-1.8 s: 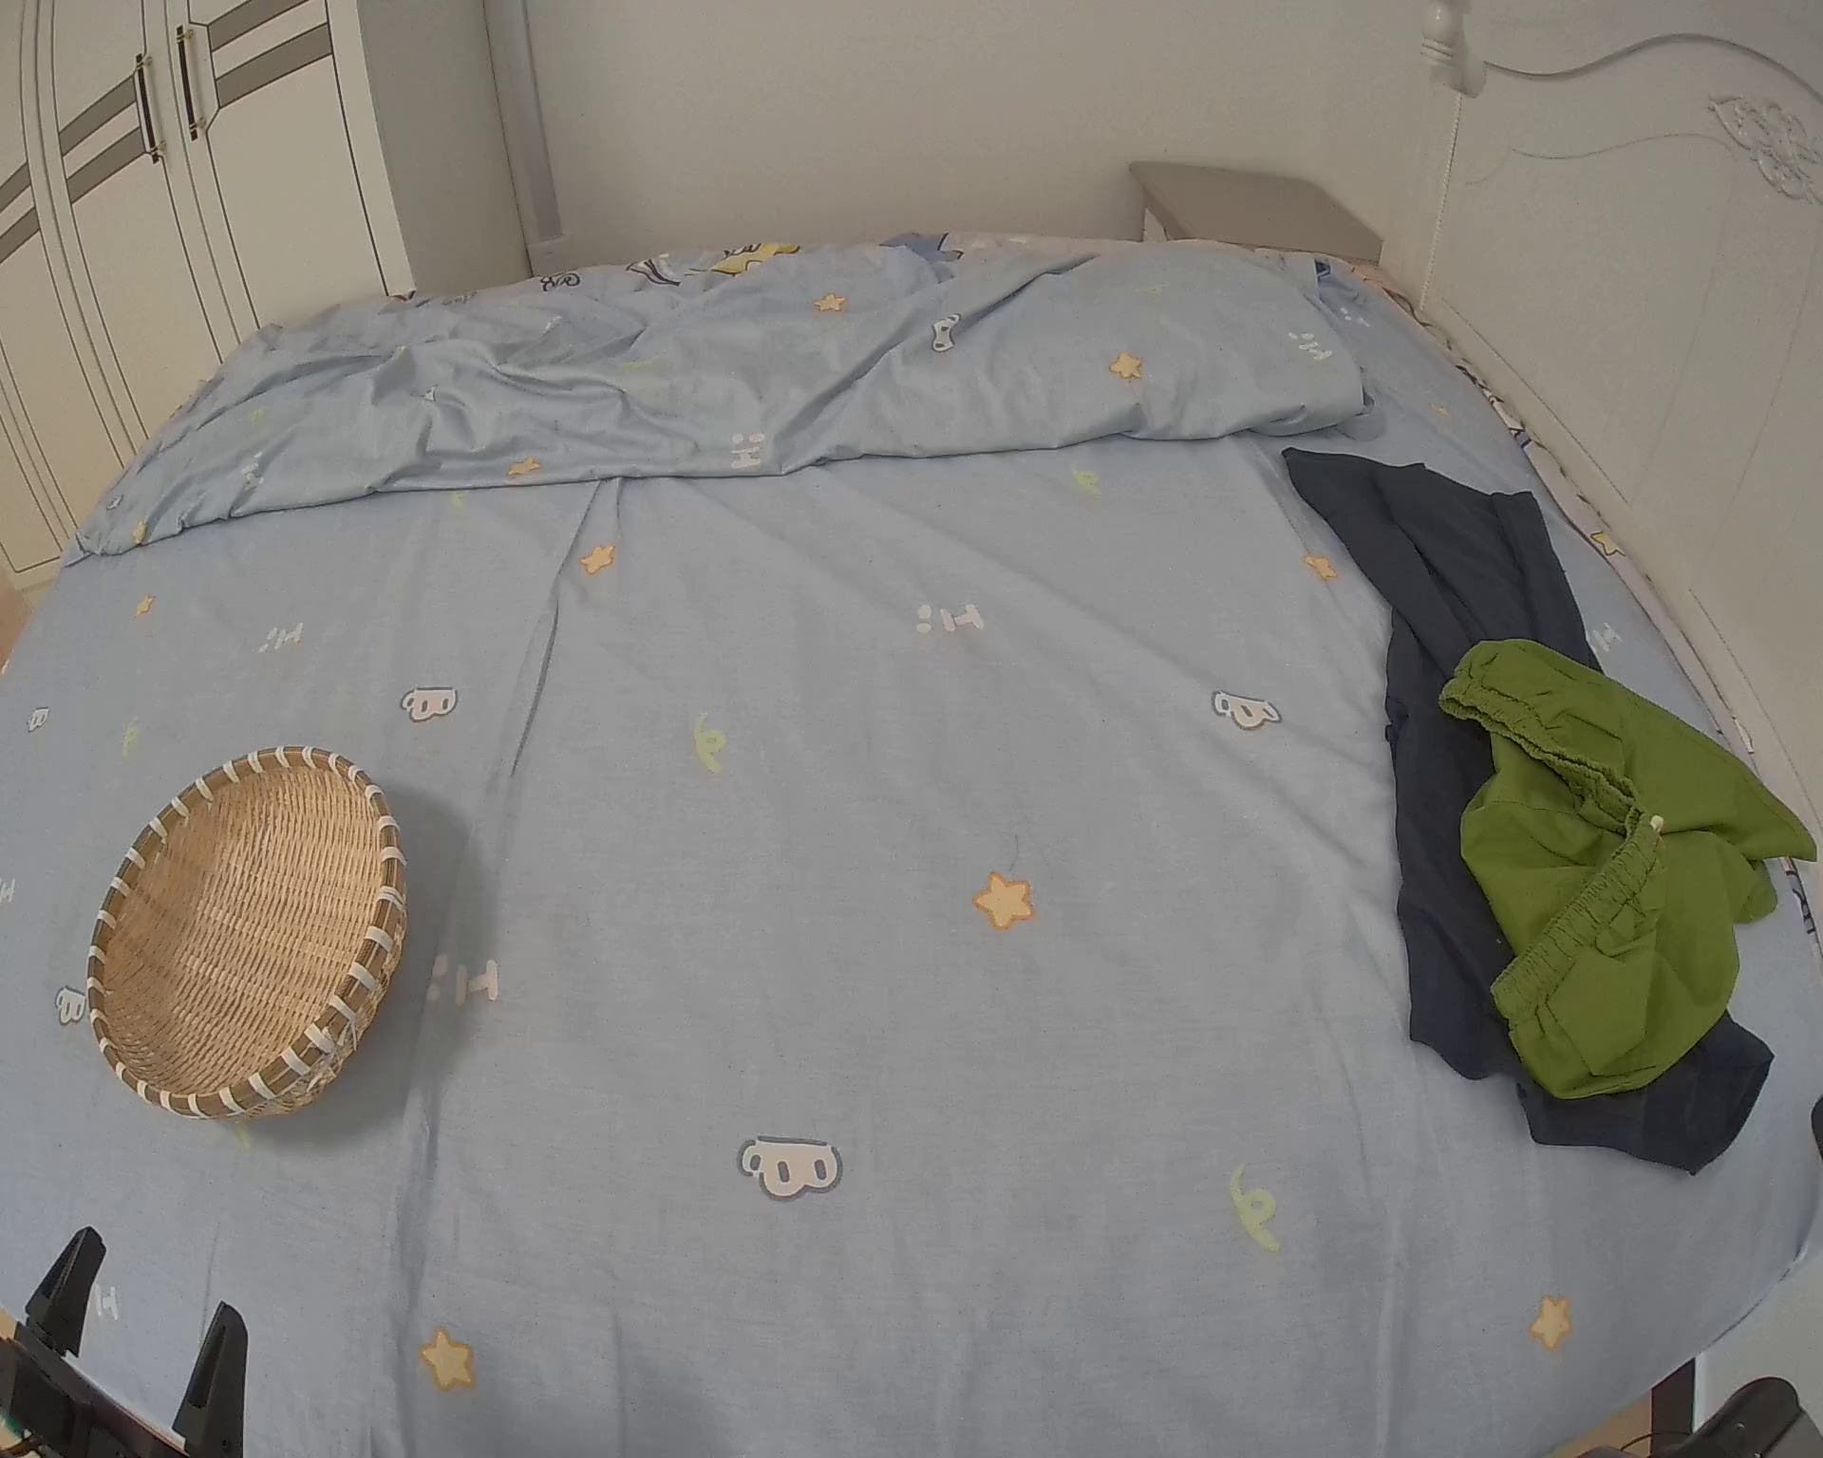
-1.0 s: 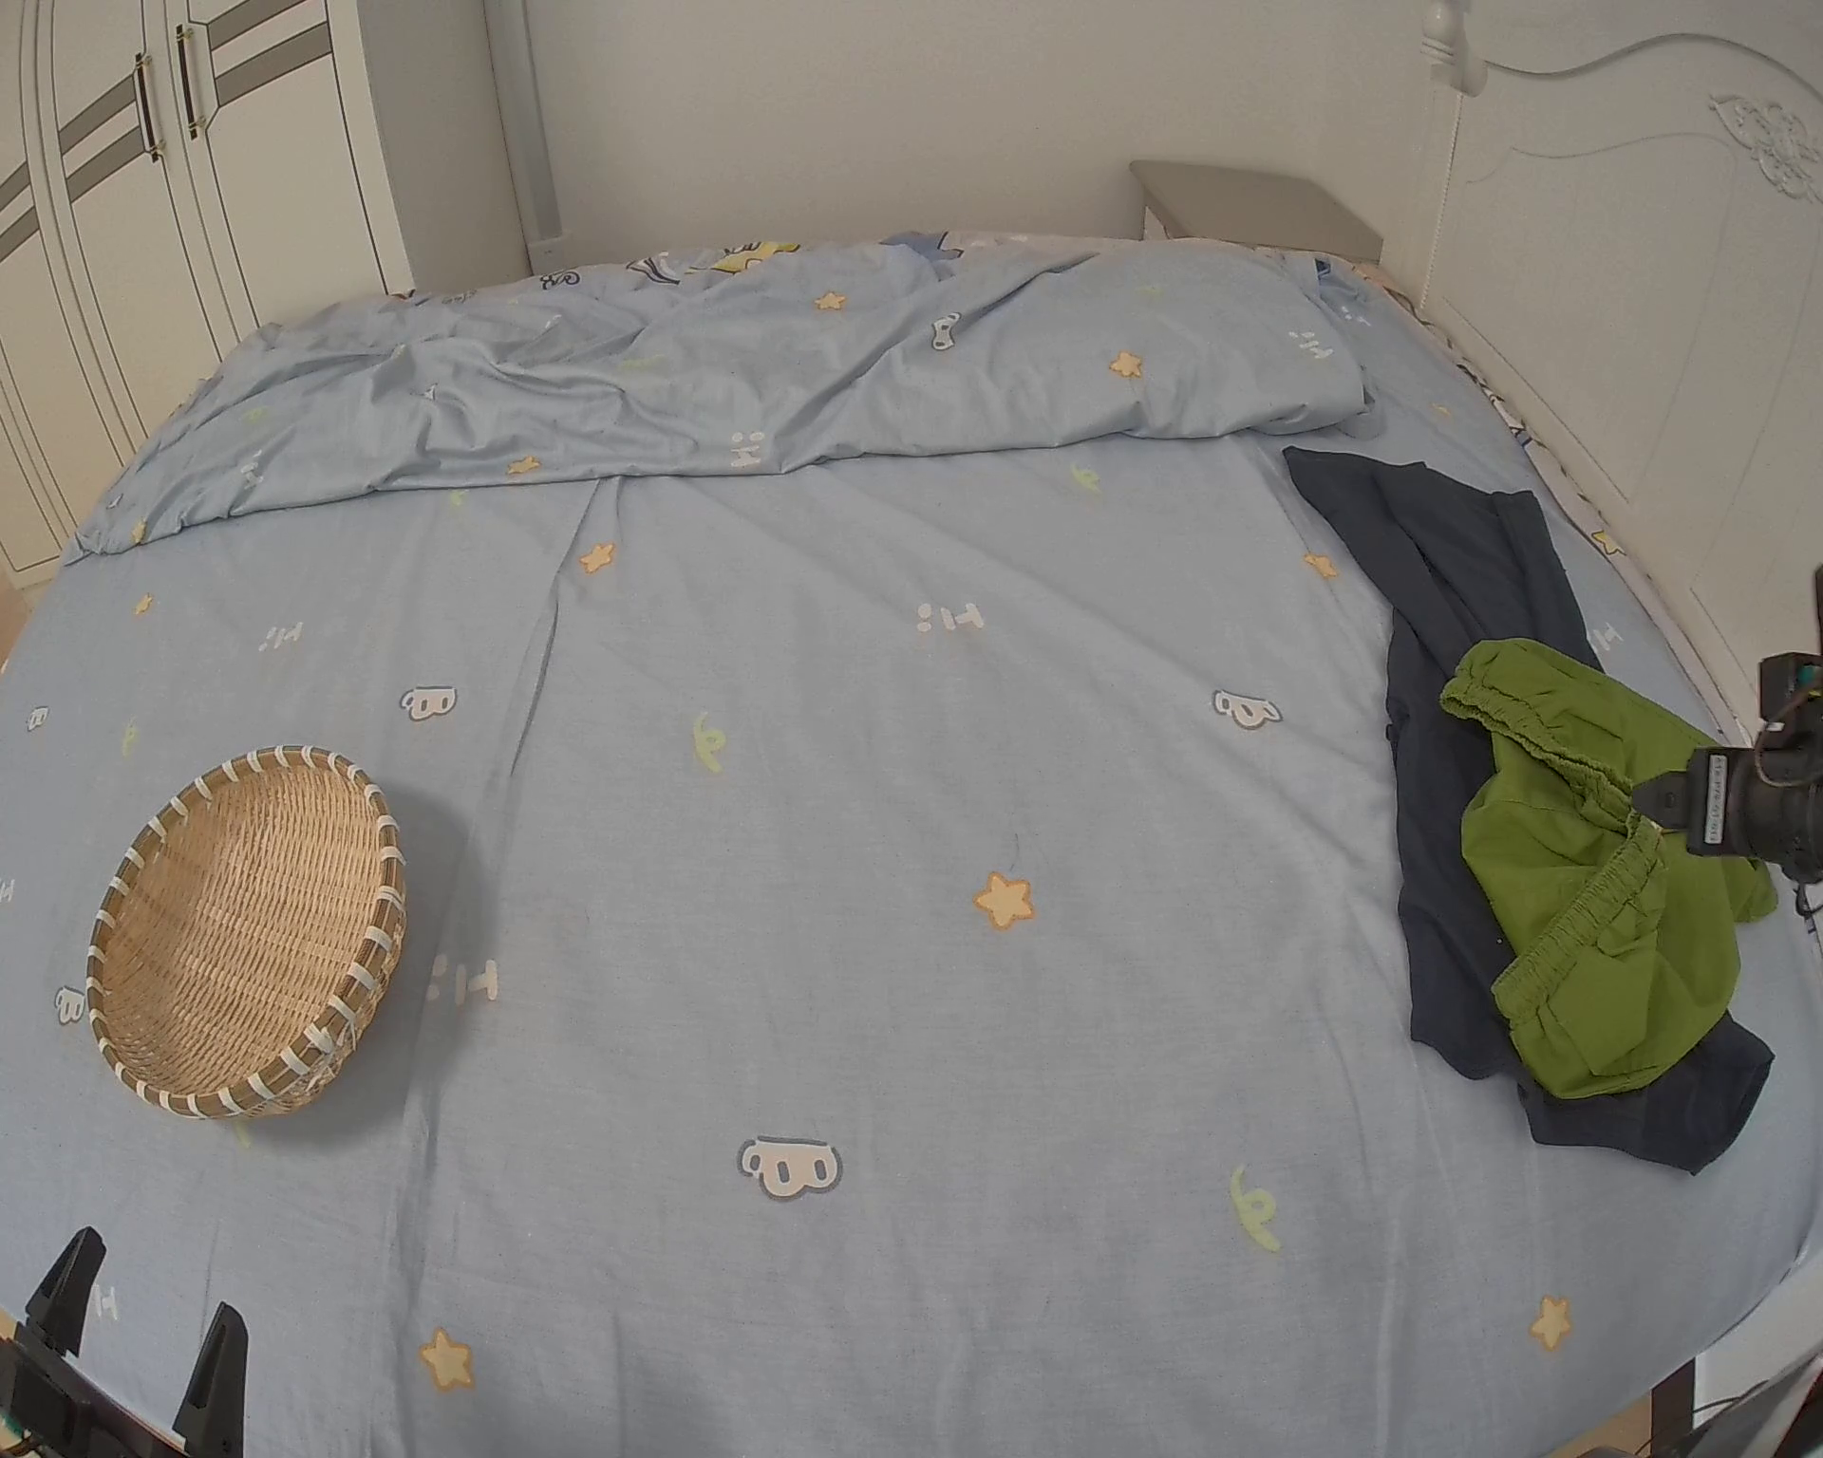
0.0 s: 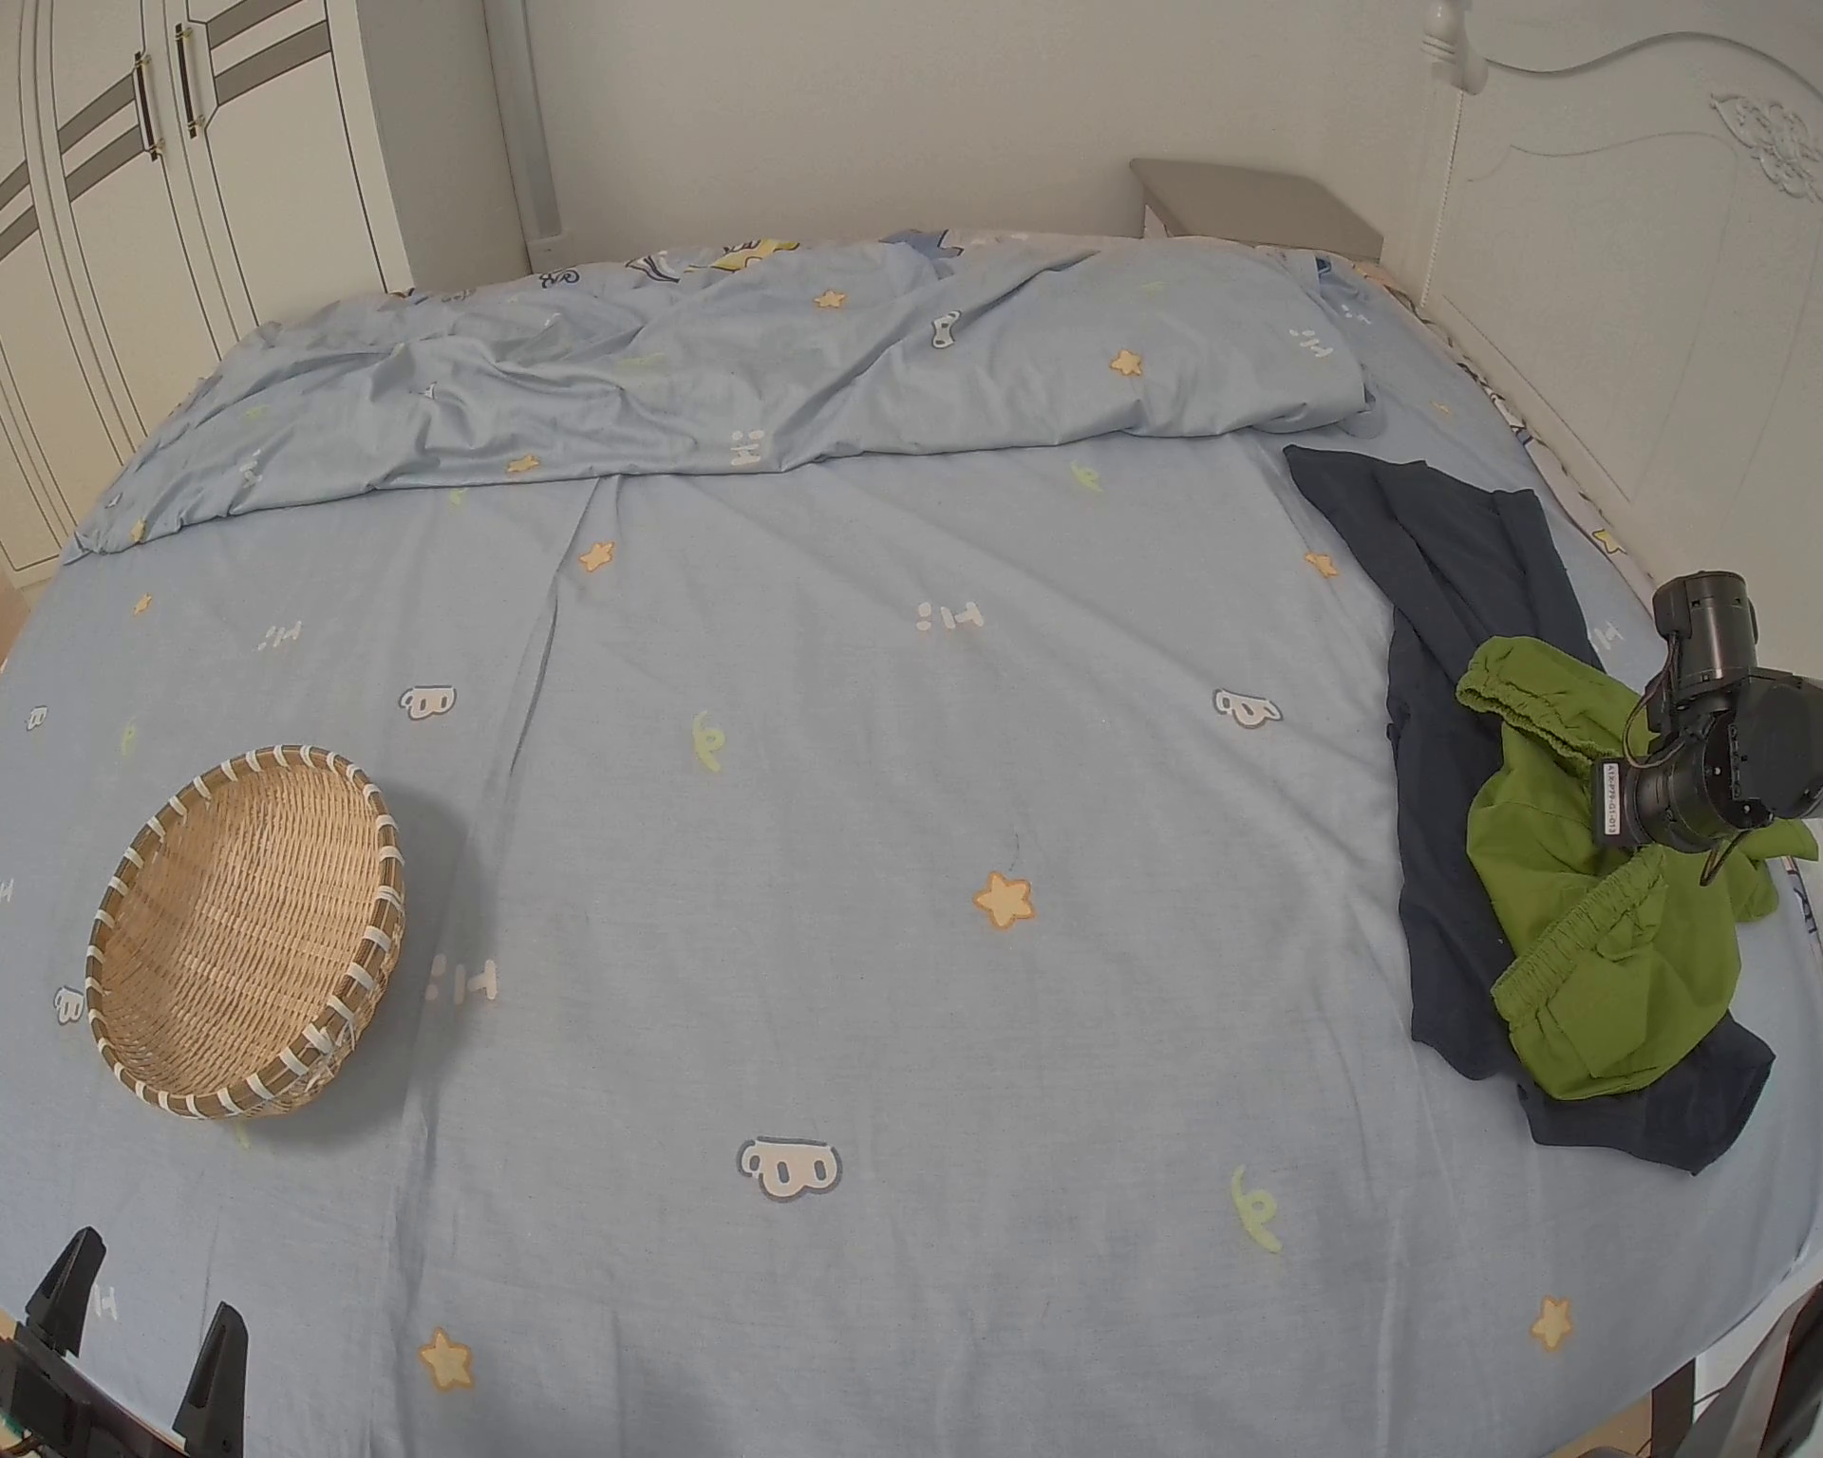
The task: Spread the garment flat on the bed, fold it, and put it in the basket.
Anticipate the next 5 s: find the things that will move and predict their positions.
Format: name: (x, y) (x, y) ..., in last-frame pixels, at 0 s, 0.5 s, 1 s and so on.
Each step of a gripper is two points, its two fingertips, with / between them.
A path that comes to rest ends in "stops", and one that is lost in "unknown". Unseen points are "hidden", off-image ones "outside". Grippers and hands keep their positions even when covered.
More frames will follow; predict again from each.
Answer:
green shorts: (1621, 860) (1624, 849) (1581, 856) (1355, 938) (1128, 1019) (1079, 1044) (1060, 1054) stops
robot's left gripper: (89, 1223)/(220, 1301) (89, 1223)/(219, 1301) (89, 1223)/(220, 1301) (89, 1223)/(220, 1301) (89, 1223)/(220, 1301) (89, 1223)/(220, 1301) (90, 1223)/(221, 1303) (79, 1215)/(216, 1298) (21, 1106)/(99, 1213) (340, 1025)/(423, 1101) (624, 1214)/(700, 1247)
robot's right gripper: (1614, 817)/(1625, 816) (1618, 786)/(1630, 785) (1502, 690)/(1516, 692) (1175, 587)/(1197, 591) (759, 820)/(785, 818) (683, 933)/(900, 904) (999, 649)/(1194, 703) (1283, 680)/(1372, 747) (1373, 800)/(1437, 834) (1379, 851)/(1450, 868) (1380, 902)/(1458, 902)

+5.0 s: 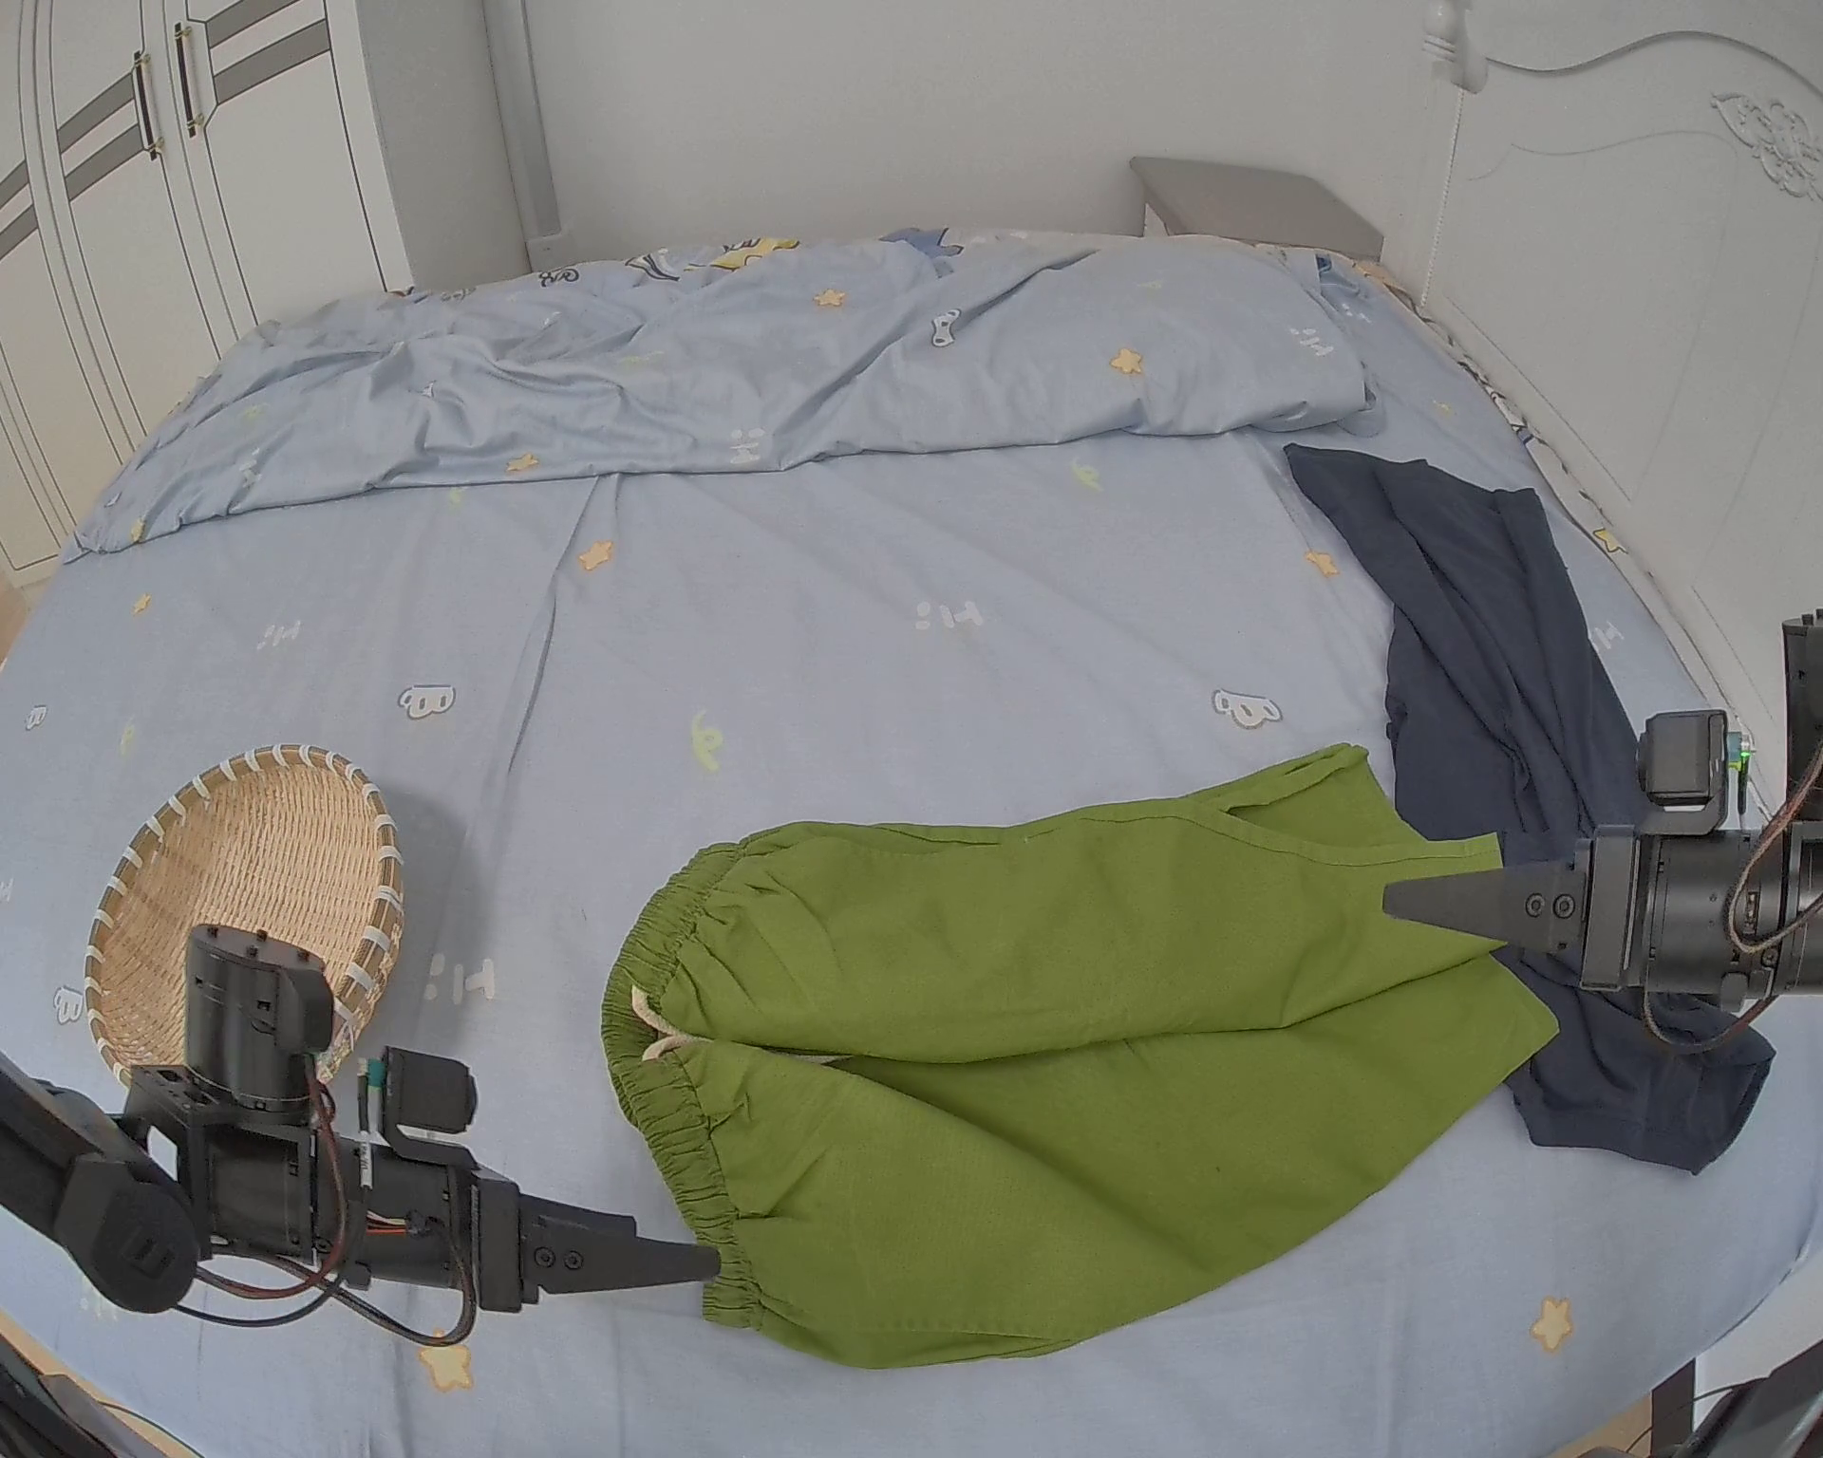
green shorts: (1060, 1054) (1060, 1054) (1060, 1054) (1060, 1055) (1037, 1041) (1003, 1042) (969, 1060) (936, 1078) (923, 1085) stops
robot's left gripper: (624, 1214)/(700, 1247) (679, 1282)/(757, 1303) (718, 1308)/(800, 1331) (742, 1297)/(788, 1307) (694, 1278)/(702, 1278) (496, 1274)/(503, 1272) (434, 1265)/(439, 1264) (439, 1265)/(444, 1264) (444, 1257)/(448, 1256) (445, 1250)/(450, 1248) (436, 1262)/(441, 1259)
robot's right gripper: (1380, 902)/(1458, 902) (1380, 913)/(1458, 910) (1380, 911)/(1459, 908) (1380, 910)/(1459, 907) (1377, 917)/(1455, 913) (1339, 1033)/(1423, 1014) (1385, 1203)/(1459, 1192) (1365, 1202)/(1430, 1187) (1323, 1236)/(1386, 1225) (1306, 1245)/(1337, 1241) (1347, 1240)/(1351, 1240)

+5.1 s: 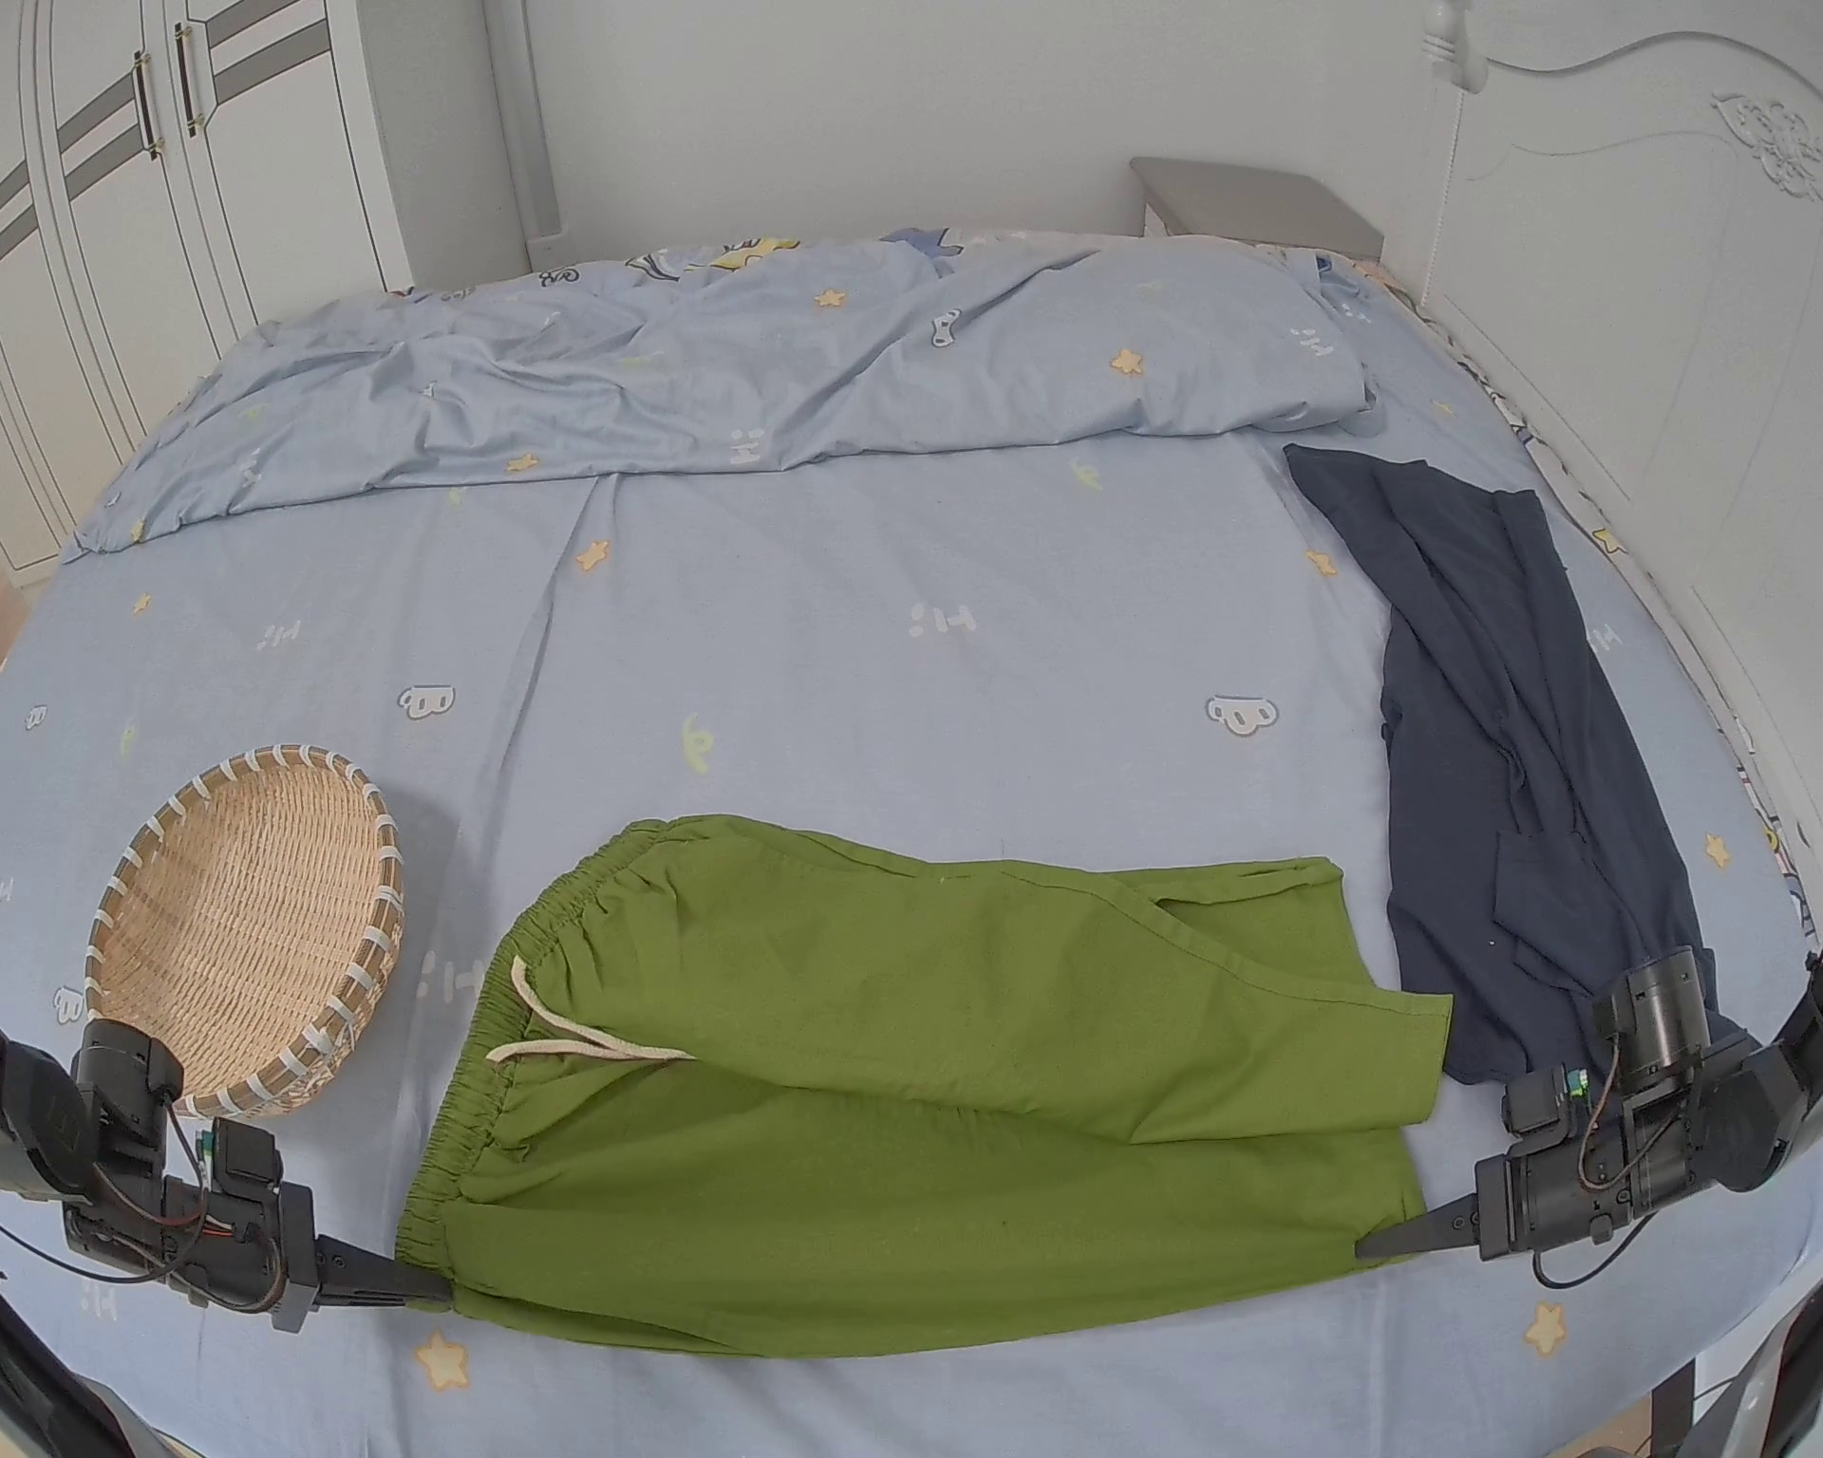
green shorts: (920, 1096) (900, 1176) (906, 1196) stops
robot's left gripper: (432, 1281)/(436, 1277) (383, 1317)/(388, 1315) (394, 1347)/(400, 1346) (402, 1364)/(409, 1364) (383, 1376)/(444, 1375) (349, 1364)/(407, 1339) (282, 1201)/(331, 1165) (381, 911)/(450, 819) (514, 910)/(592, 821) (539, 948)/(620, 882) (574, 969)/(661, 908)
robot's right gripper: (1352, 1248)/(1357, 1248) (1364, 1371)/(1369, 1368) (1351, 1416)/(1356, 1413) (1359, 1388)/(1364, 1385) (1322, 1407)/(1384, 1379) (1342, 1363)/(1403, 1330) (1407, 1241)/(1464, 1202) (1452, 1015)/(1504, 995) (1434, 1020)/(1486, 998) (1432, 1026)/(1484, 1002) (1427, 1034)/(1480, 1009)

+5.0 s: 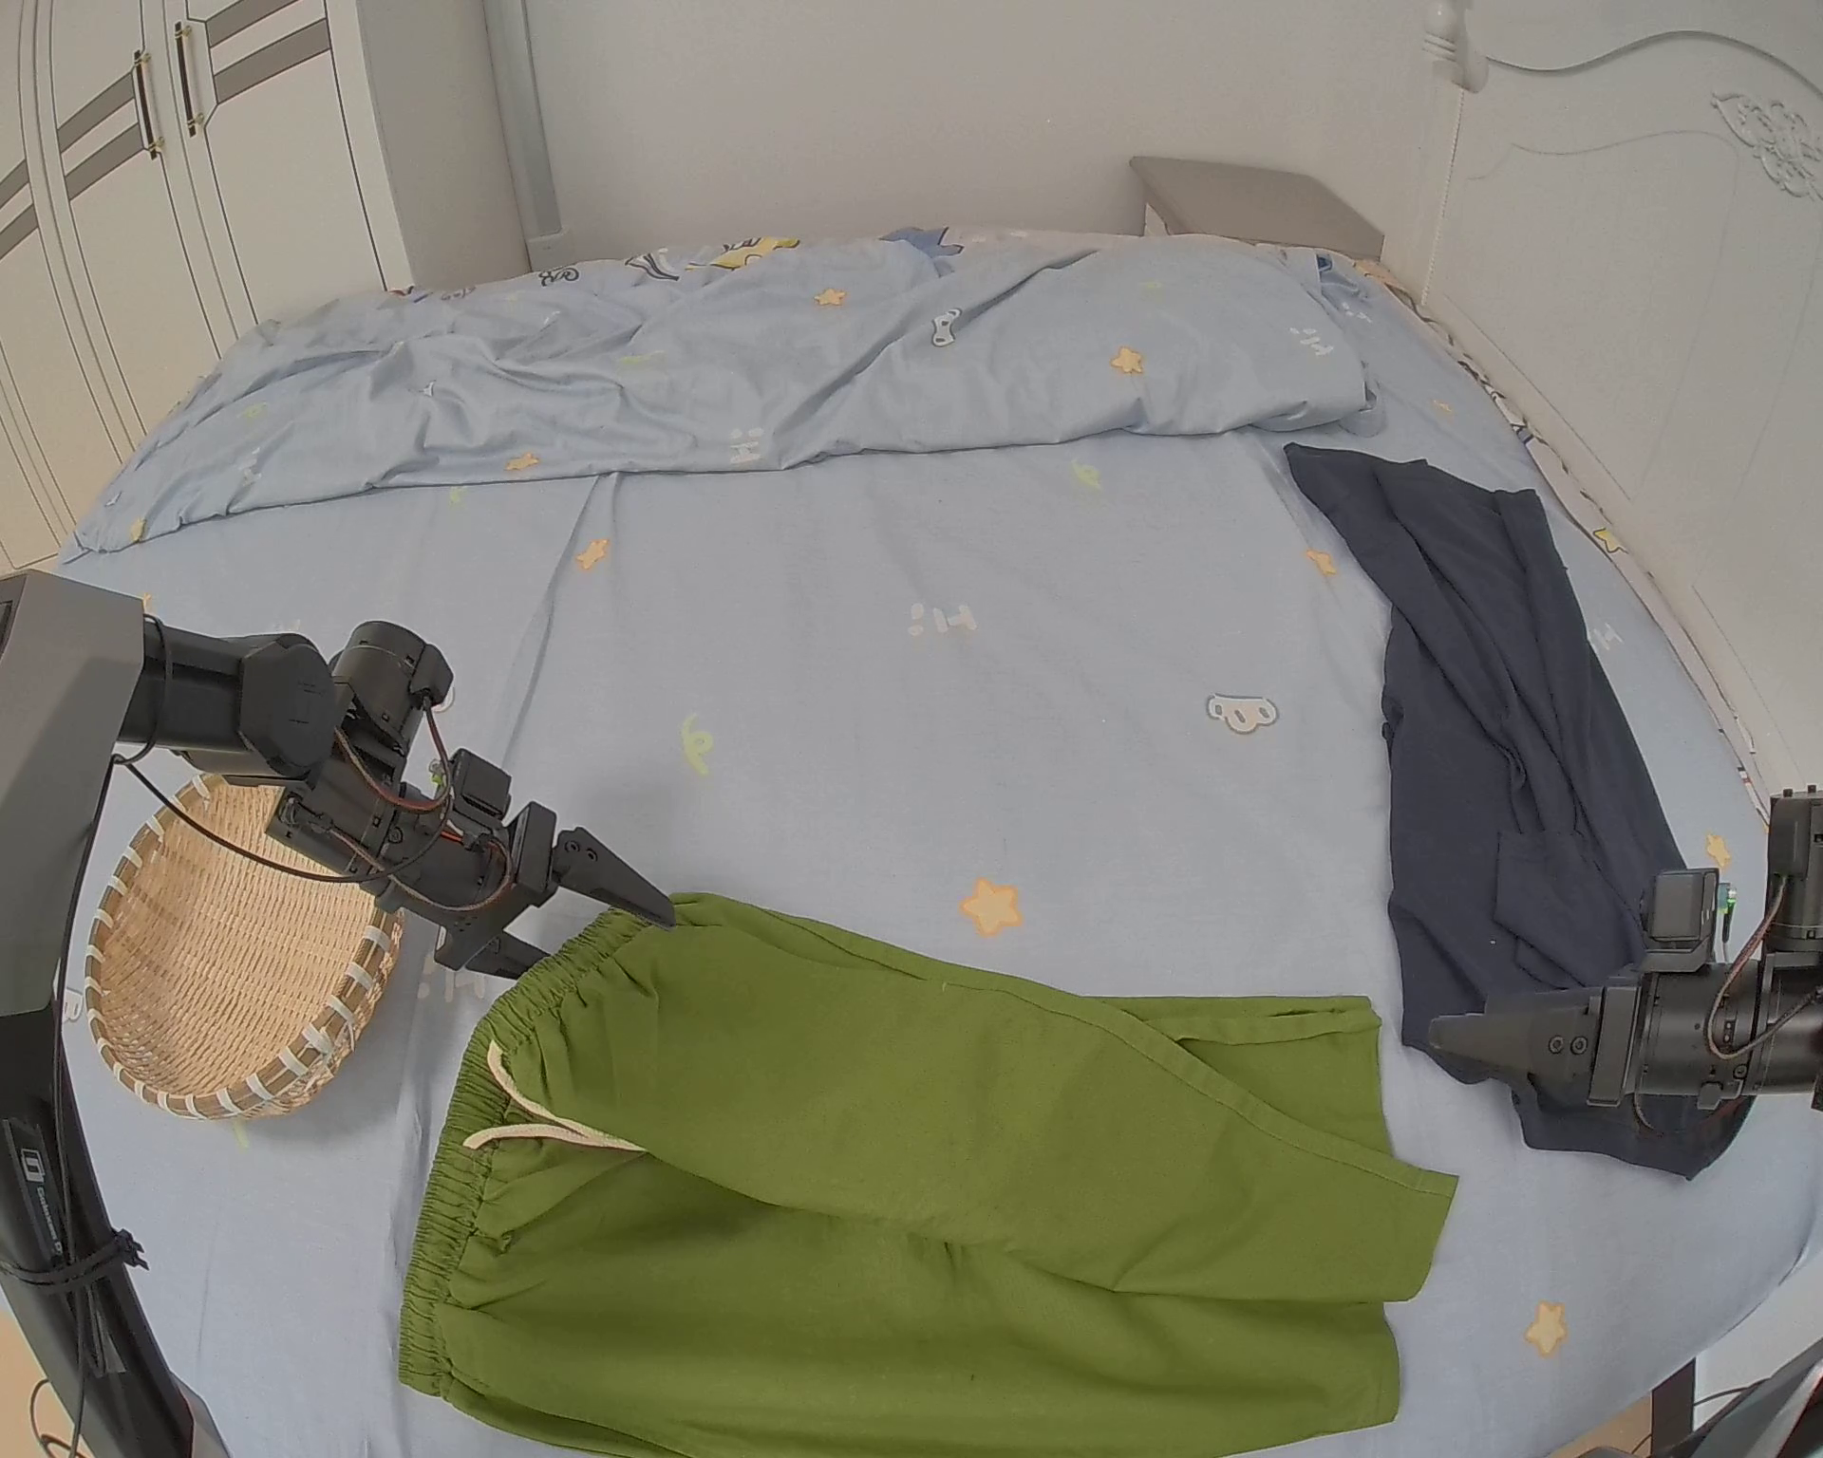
green shorts: (909, 1207) (903, 1198) (898, 1189) (897, 1186) (897, 1185) (897, 1185) (897, 1185) (902, 1182) (909, 1152) (914, 1117) (913, 1083)
robot's left gripper: (574, 969)/(661, 908) (610, 950)/(619, 943) (578, 913)/(588, 905) (576, 907)/(586, 900) (575, 905)/(585, 898) (577, 905)/(587, 898) (575, 903)/(584, 896) (571, 904)/(581, 897) (565, 869)/(575, 863) (542, 846)/(551, 842) (514, 779)/(523, 774)
robot's right gripper: (1427, 1034)/(1480, 1009) (1428, 1058)/(1481, 1033) (1414, 1156)/(1471, 1138) (1374, 1209)/(1433, 1189) (1364, 1215)/(1426, 1199) (1356, 1216)/(1417, 1200) (1348, 1199)/(1403, 1185) (1405, 1150)/(1410, 1149) (1409, 962)/(1415, 962) (1352, 752)/(1359, 753) (1302, 632)/(1309, 634)

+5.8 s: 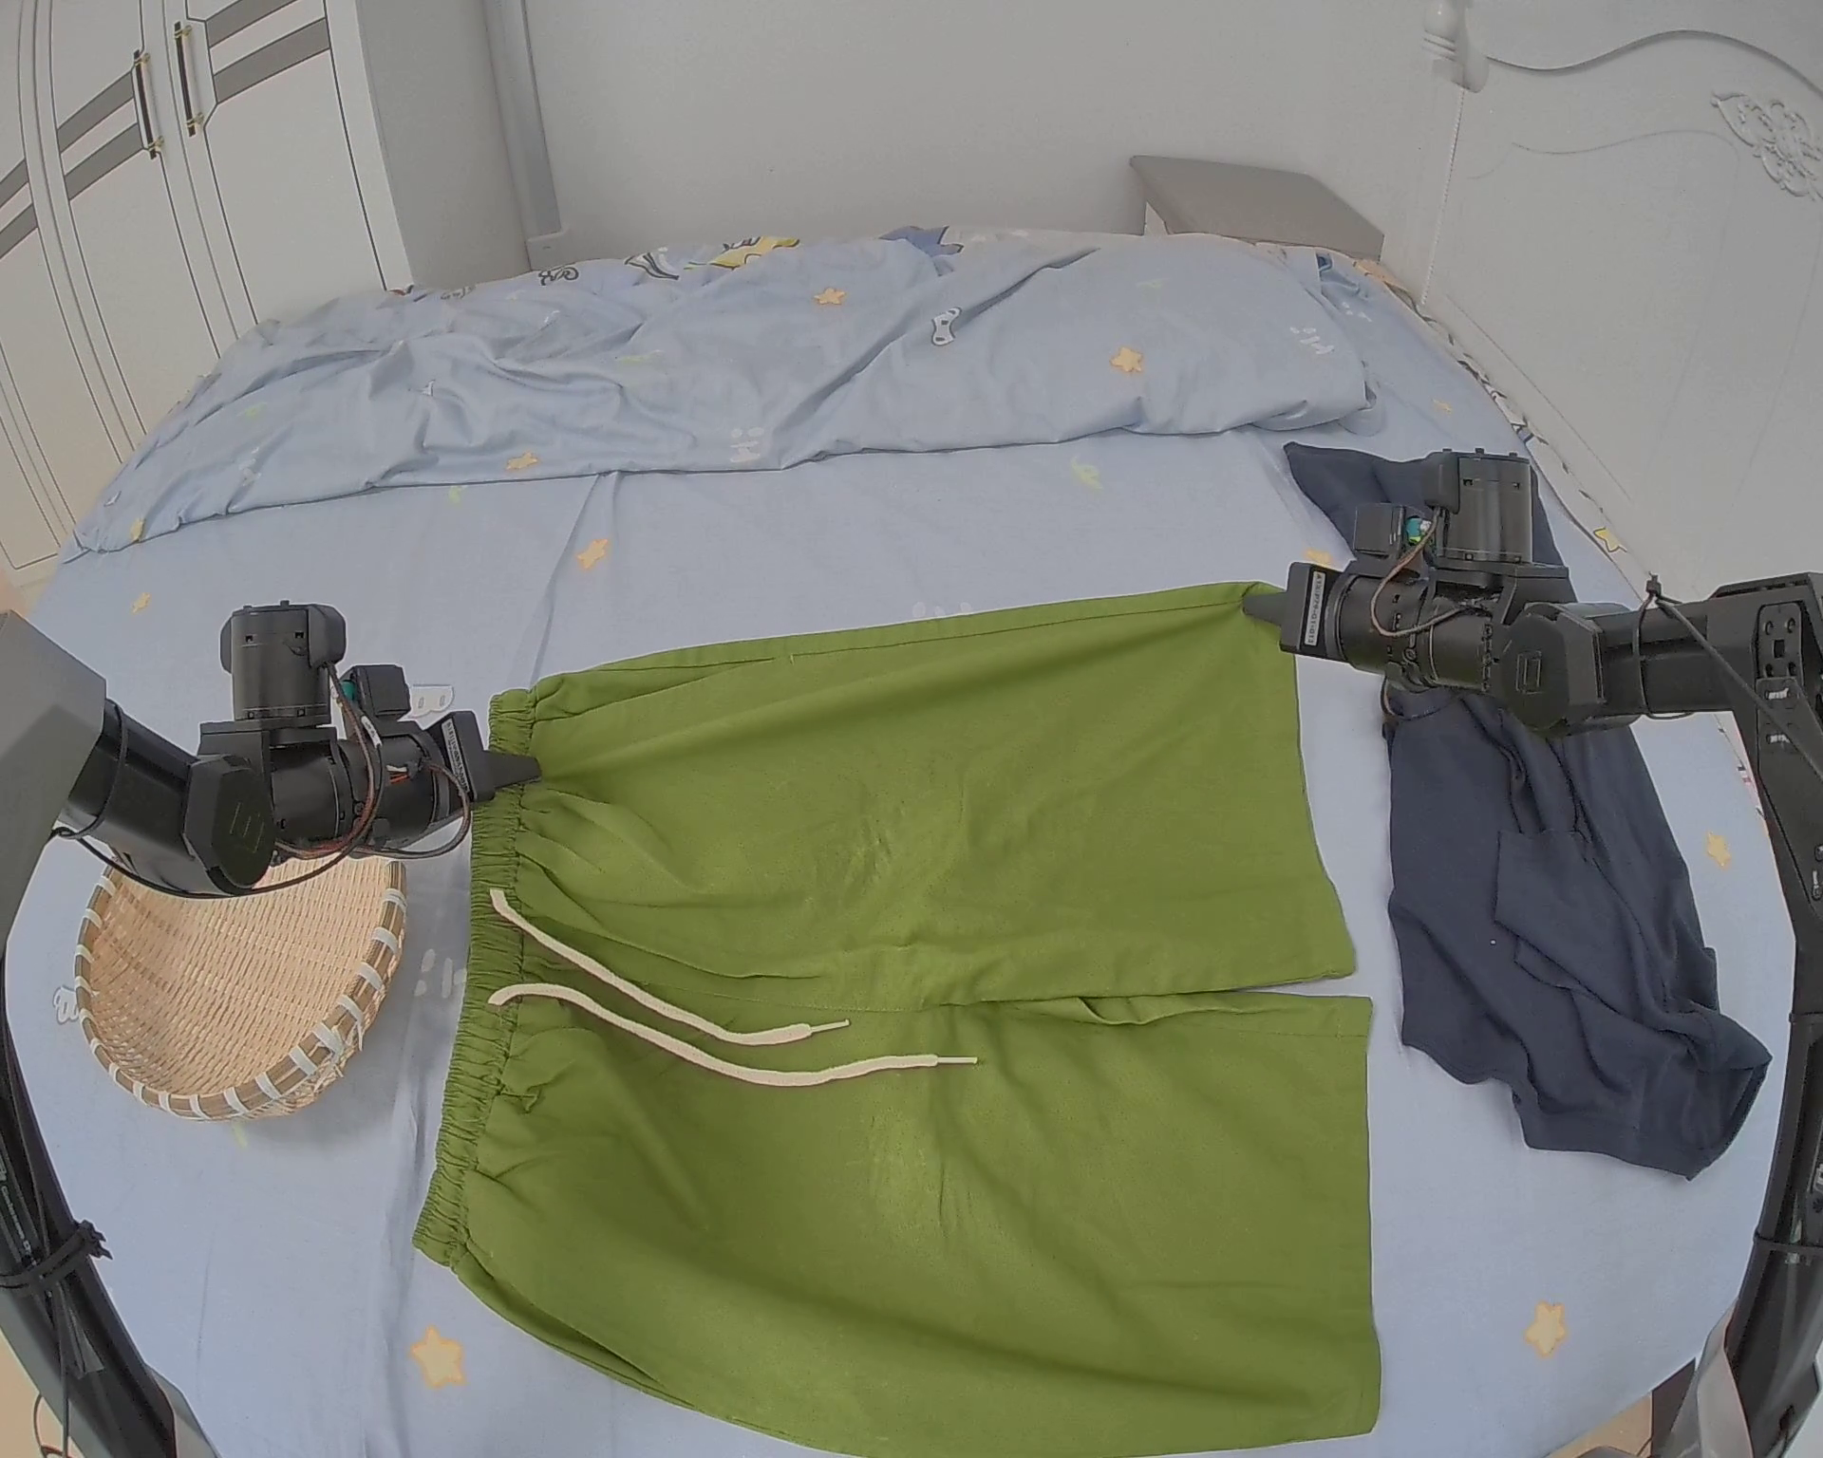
green shorts: (911, 1028) (909, 1054) (909, 1054) (909, 1054) (909, 1054) (909, 1054) (909, 1054) (908, 1059) (907, 1067) stops
robot's left gripper: (509, 767)/(518, 762) (477, 779)/(552, 742) (463, 744)/(553, 695) (410, 892)/(493, 825) (394, 1203)/(452, 1147) (419, 1273)/(490, 1257) (437, 1223)/(505, 1202) (465, 1233)/(471, 1231) (442, 1295)/(448, 1295) stops
robot's right gripper: (1253, 608)/(1261, 609) (1201, 614)/(1280, 626) (1215, 607)/(1311, 630) (1305, 791)/(1404, 826) (1345, 1033)/(1440, 1035) (1347, 1057)/(1439, 1047) (1346, 1054)/(1437, 1046) (1348, 1064)/(1439, 1057) (1350, 1255)/(1442, 1228) (1326, 1417)/(1409, 1369) (1285, 1451)/(1363, 1400)

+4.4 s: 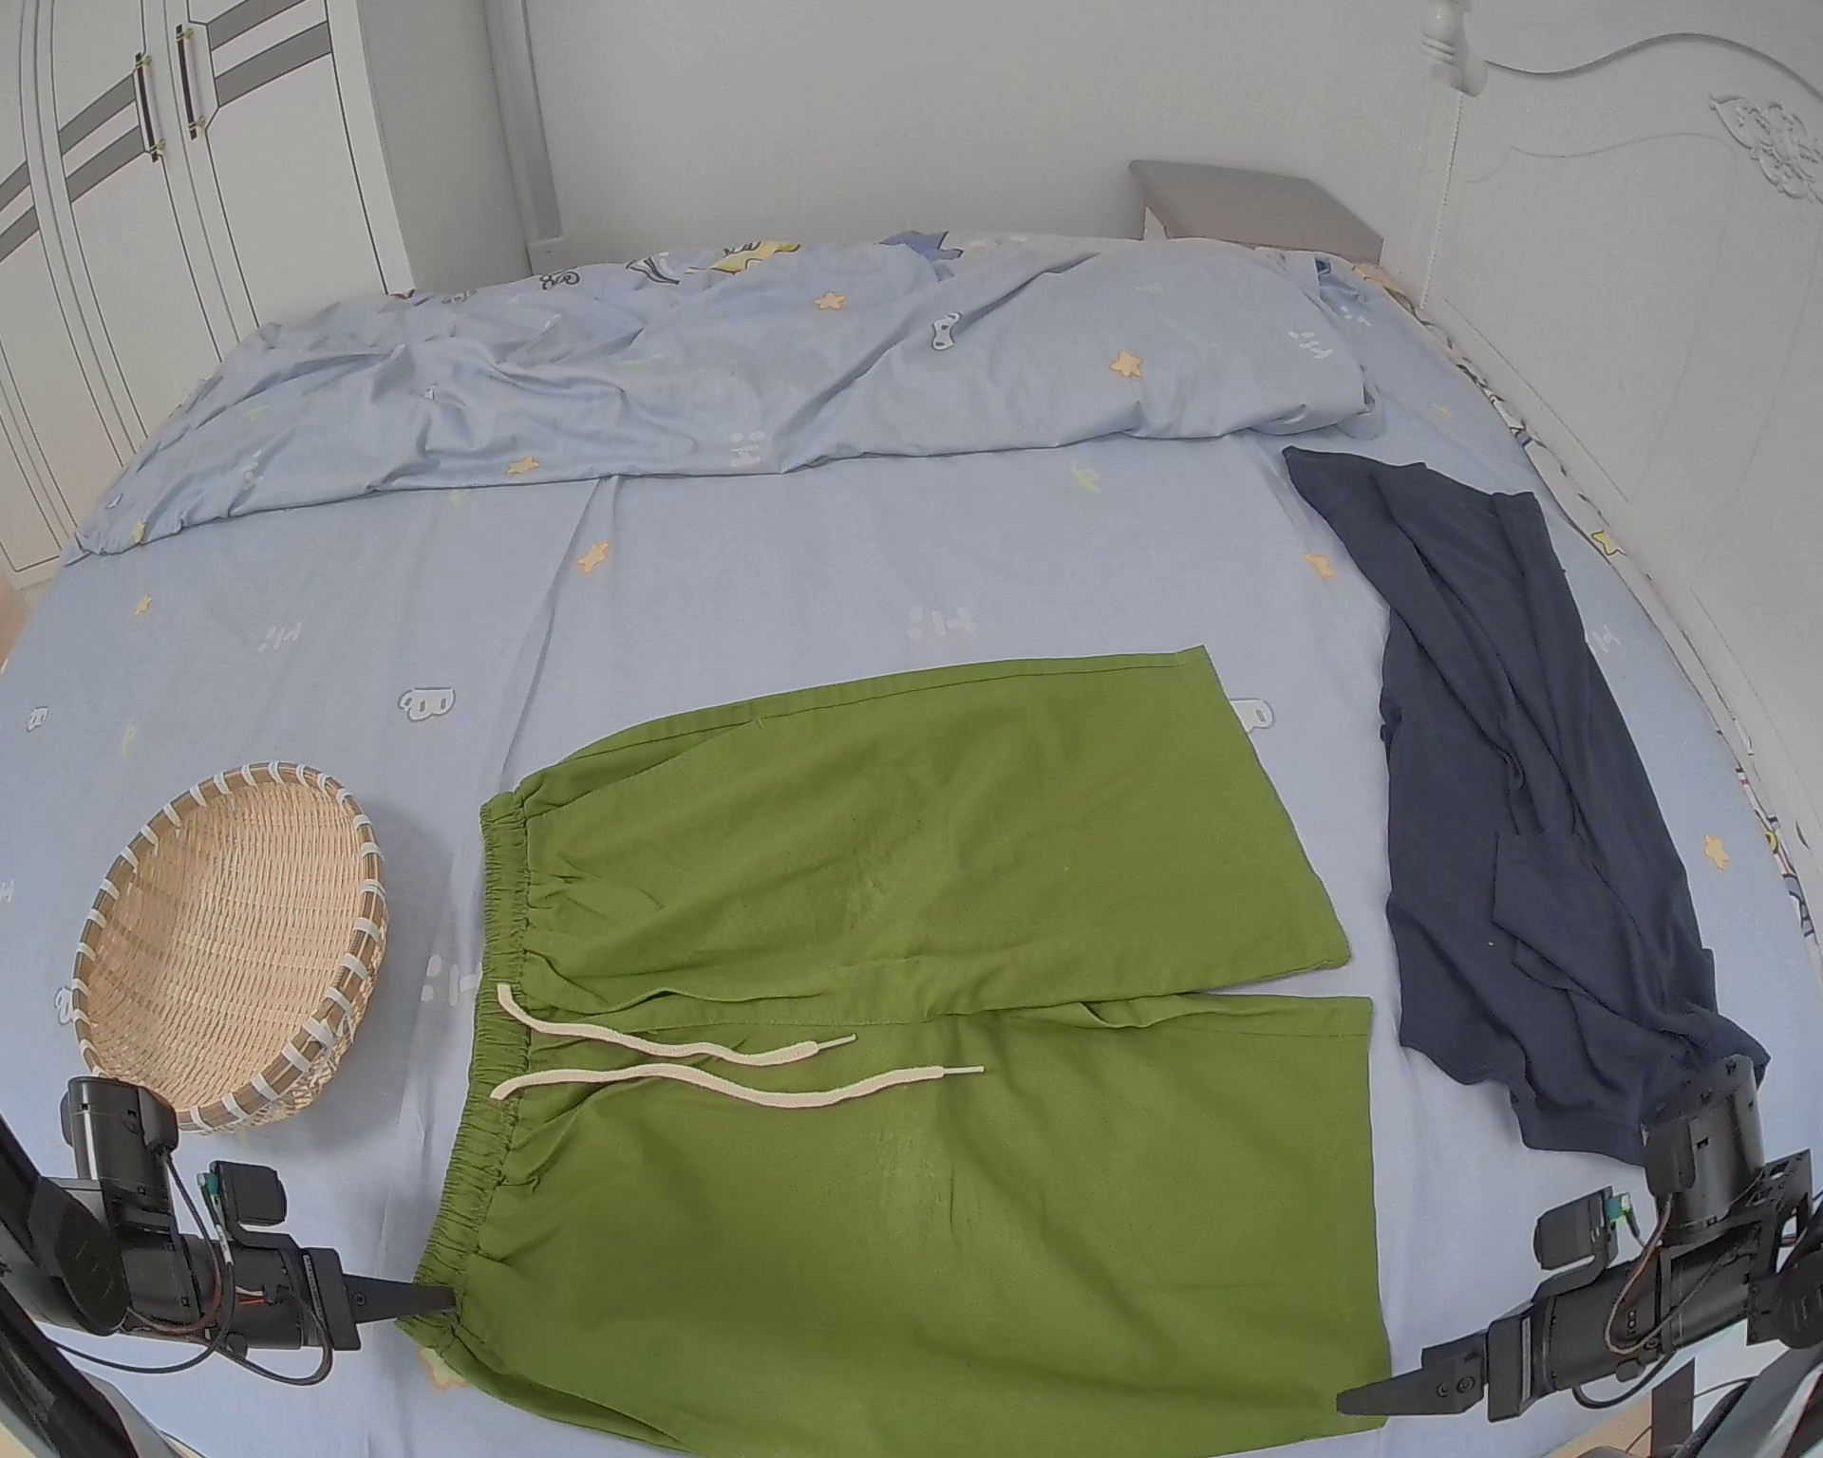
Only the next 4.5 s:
green shorts: (906, 1074) (906, 1074) (906, 1074) (910, 1074) (913, 1074) (917, 1074) (923, 962) (929, 851) (921, 844) (914, 837)
robot's left gripper: (434, 1291)/(441, 1291) (436, 1292)/(442, 1292) (436, 1292)/(442, 1292) (437, 1295)/(443, 1295) (433, 1317)/(439, 1317) (415, 1232)/(420, 1225) (364, 933)/(368, 920) (420, 791)/(425, 778) (426, 773)/(431, 761) (432, 766)/(437, 754)
robot's right gripper: (1332, 1402)/(1414, 1358) (1290, 1444)/(1369, 1393) outside/(1338, 1417) (1320, 1435)/(1326, 1431) outside/(1374, 1454) (1409, 1345)/(1415, 1341) (1458, 936)/(1463, 936) (1352, 641)/(1359, 645) (1292, 608)/(1299, 613) (1265, 592)/(1273, 596)

